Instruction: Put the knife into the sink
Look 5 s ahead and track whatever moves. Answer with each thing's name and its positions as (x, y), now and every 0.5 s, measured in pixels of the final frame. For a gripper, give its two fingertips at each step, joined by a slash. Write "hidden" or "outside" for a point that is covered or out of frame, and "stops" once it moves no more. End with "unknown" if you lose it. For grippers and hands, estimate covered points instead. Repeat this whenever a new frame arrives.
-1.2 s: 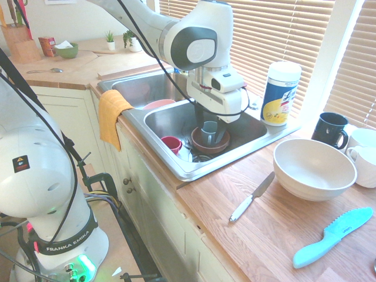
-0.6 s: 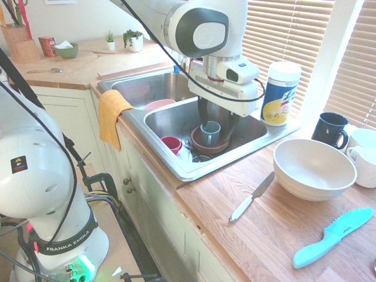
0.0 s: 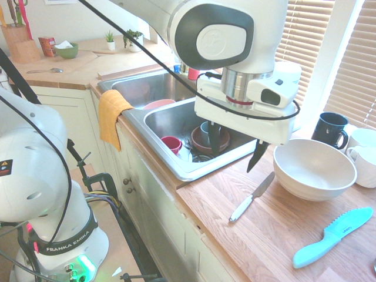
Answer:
white-handled table knife: (253, 196) (253, 196) (253, 196) (253, 196) (253, 196) (252, 196) (251, 188) (242, 156) (219, 122) (211, 117) (212, 127)
robot gripper: (215, 157)/(247, 172) (219, 172)/(250, 188) (223, 187)/(253, 204) (227, 199)/(255, 216) (234, 203)/(254, 215) (240, 207)/(252, 214) (241, 199)/(246, 203) (229, 165)/(234, 168) (206, 127)/(210, 130) (198, 123)/(202, 125) (200, 132)/(203, 134)

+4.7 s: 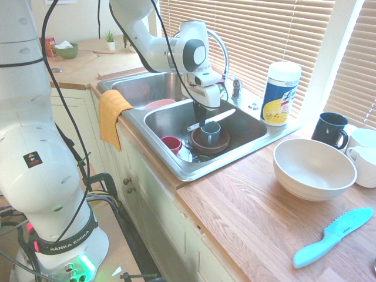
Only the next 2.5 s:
white-handled table knife: (211, 119) (212, 134) (210, 148) hidden hidden hidden
robot gripper: (199, 125)/(202, 127) (200, 138)/(204, 141) (198, 152)/(201, 155) (197, 162)/(200, 165) (194, 163)/(203, 168) (192, 162)/(207, 170)

